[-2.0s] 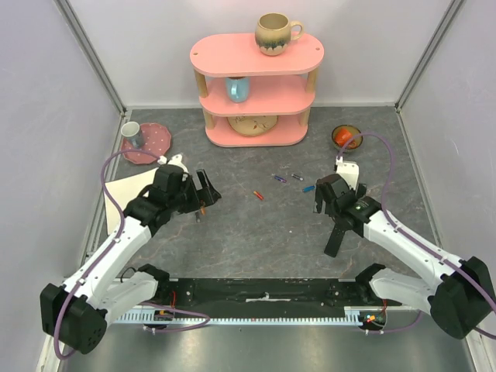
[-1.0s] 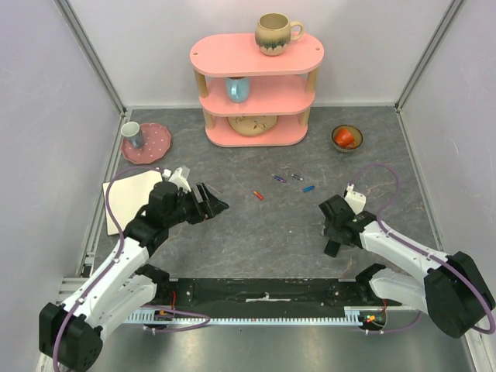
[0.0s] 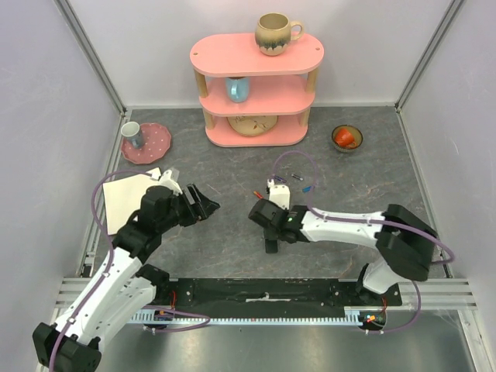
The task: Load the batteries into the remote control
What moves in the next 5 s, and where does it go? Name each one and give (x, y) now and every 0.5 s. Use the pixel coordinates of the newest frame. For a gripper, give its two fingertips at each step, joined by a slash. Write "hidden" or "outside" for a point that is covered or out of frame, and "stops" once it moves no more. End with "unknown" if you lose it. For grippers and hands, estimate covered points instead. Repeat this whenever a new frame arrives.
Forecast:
black remote control: (270, 229) (257, 227) (257, 227) (257, 227) (257, 227) (257, 227) (255, 226) (252, 215) (246, 201) (243, 199) (244, 197)
black battery cover: (271, 246) (254, 244) (254, 244) (254, 244) (254, 244) (254, 243) (251, 242) (250, 233) (248, 222) stops
robot's left gripper: (202, 211)/(218, 205) (199, 214)/(215, 208) (213, 222)/(236, 219) (242, 219)/(267, 221) (251, 218)/(270, 221) (254, 218)/(265, 221) (255, 218)/(265, 220) (254, 202)/(263, 204) (242, 185)/(247, 186) (242, 183)/(242, 186) (243, 182)/(242, 185)
robot's right gripper: (267, 230)/(276, 229) (247, 228)/(265, 229) (264, 219)/(289, 219) (293, 220)/(318, 219) (294, 222)/(319, 221) (295, 225)/(320, 223) (296, 225)/(320, 223) (289, 220)/(312, 217) (262, 219)/(277, 209) (246, 219)/(254, 207) (240, 222)/(243, 214)

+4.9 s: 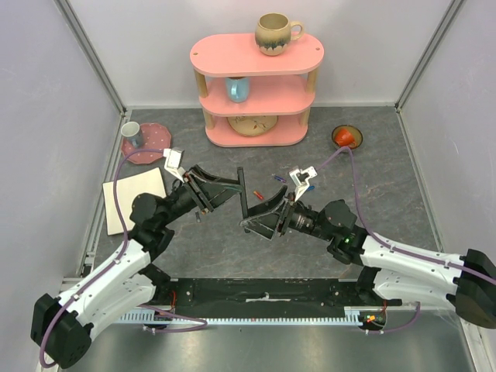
black remote control: (243, 199) (246, 192) (253, 192) (256, 198) (253, 198) (253, 198) (252, 196) (242, 198) (235, 201) (238, 199) (238, 198)
black battery cover: (246, 222) hidden hidden hidden hidden hidden hidden (251, 212) (245, 214) (249, 213) (250, 212)
robot's left gripper: (242, 182)/(242, 186) (241, 180)/(241, 185) (226, 175)/(236, 176) (241, 195)/(257, 195) (251, 193)/(260, 192) (253, 193)/(263, 193) (261, 191)/(261, 191) (247, 187)/(249, 187) (239, 194)/(240, 194) (243, 191)/(244, 191) (245, 190)/(246, 190)
robot's right gripper: (241, 222)/(245, 212) (240, 223)/(242, 217) (253, 209)/(262, 203) (257, 216)/(266, 209) (255, 219)/(264, 211) (256, 216)/(266, 209) (255, 216)/(265, 209) (258, 208)/(282, 199) (249, 213)/(270, 207) (255, 216)/(275, 211) (250, 209)/(262, 209)

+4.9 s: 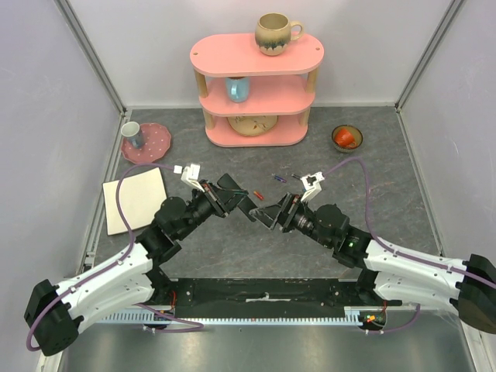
robot's left gripper: (245, 190)/(246, 190) (244, 190)/(245, 190) (243, 191)/(244, 191) (243, 190)/(243, 190) (242, 189)/(243, 189) (242, 192)/(243, 192) (253, 196)/(254, 196) (256, 198)/(256, 198) (256, 197)/(256, 197) (255, 191)/(255, 191) (245, 191)/(245, 190)
robot's right gripper: (251, 211)/(264, 211) (247, 208)/(258, 210) (245, 205)/(254, 208) (246, 206)/(252, 208) (243, 206)/(253, 209) (245, 199)/(263, 194) (255, 221)/(276, 207) (254, 226)/(271, 213) (255, 225)/(264, 217) (257, 221)/(266, 213) (282, 206)/(293, 201)

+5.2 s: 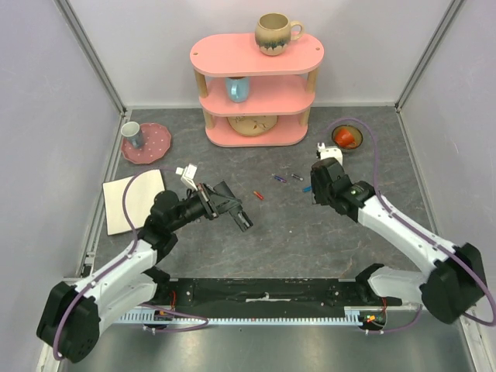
black remote control: (233, 206) (228, 218) (227, 221) (225, 223) (223, 225) (220, 227) stops
robot's left gripper: (239, 200)/(240, 200) (234, 212)/(235, 212) (233, 217)/(233, 217) (231, 218)/(232, 218) (229, 219)/(230, 219) (226, 220)/(227, 220) stops
robot's right gripper: (316, 194)/(329, 193) (338, 194)/(349, 195) (335, 187)/(357, 191) (302, 184)/(325, 182) (283, 207)/(306, 199) (259, 198)/(278, 189) (251, 200)/(263, 192) (253, 197)/(263, 192) (253, 195)/(262, 191) (255, 195)/(262, 192) (266, 200)/(266, 200)

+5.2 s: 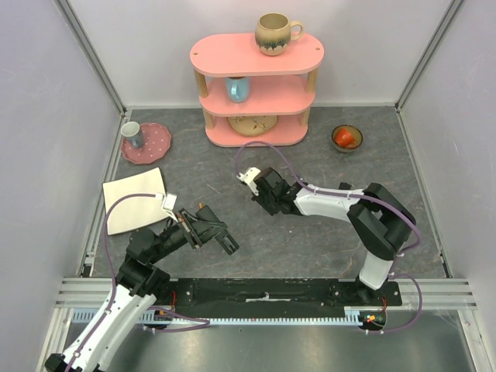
robot's right gripper: (270, 204)/(270, 204) (277, 205)/(277, 205) (264, 212)/(264, 212) (258, 219)/(262, 196) (254, 192)/(276, 181) (250, 213)/(274, 211) (257, 215)/(277, 215) (253, 214)/(271, 215) (254, 214)/(270, 215) (255, 211)/(269, 213) (262, 213)/(273, 213)

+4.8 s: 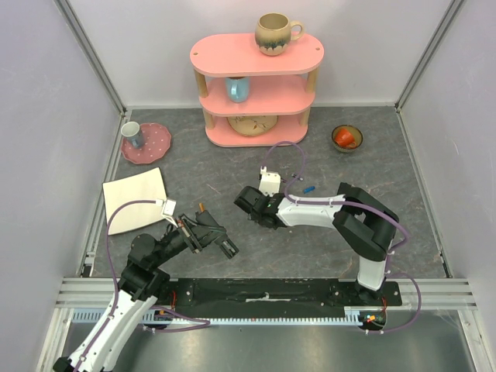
black remote control: (218, 234) (218, 234) (218, 235) (218, 235) (218, 236) (218, 236) (218, 236) (218, 236) (218, 235) (229, 222) (234, 213)
red-orange battery: hidden hidden hidden hidden hidden hidden (269, 208) (269, 209) (275, 209) (272, 193) (254, 219)
robot's left gripper: (224, 228)/(224, 228) (224, 228)/(224, 228) (224, 228)/(224, 228) (224, 228)/(224, 229) (224, 229)/(225, 229) (224, 229)/(225, 229) (224, 229)/(225, 230) (224, 229)/(225, 230) (224, 229)/(225, 229) (234, 216)/(235, 216) (242, 206)/(242, 206)
robot's right gripper: (257, 211)/(268, 213) (268, 206)/(279, 201) (264, 210)/(269, 200) (266, 212)/(271, 202) (266, 216)/(274, 202) (266, 197)/(277, 195) (268, 202)/(277, 203) (270, 205)/(276, 206) (278, 205)/(278, 205) (270, 188)/(270, 188) (248, 216)/(248, 216)

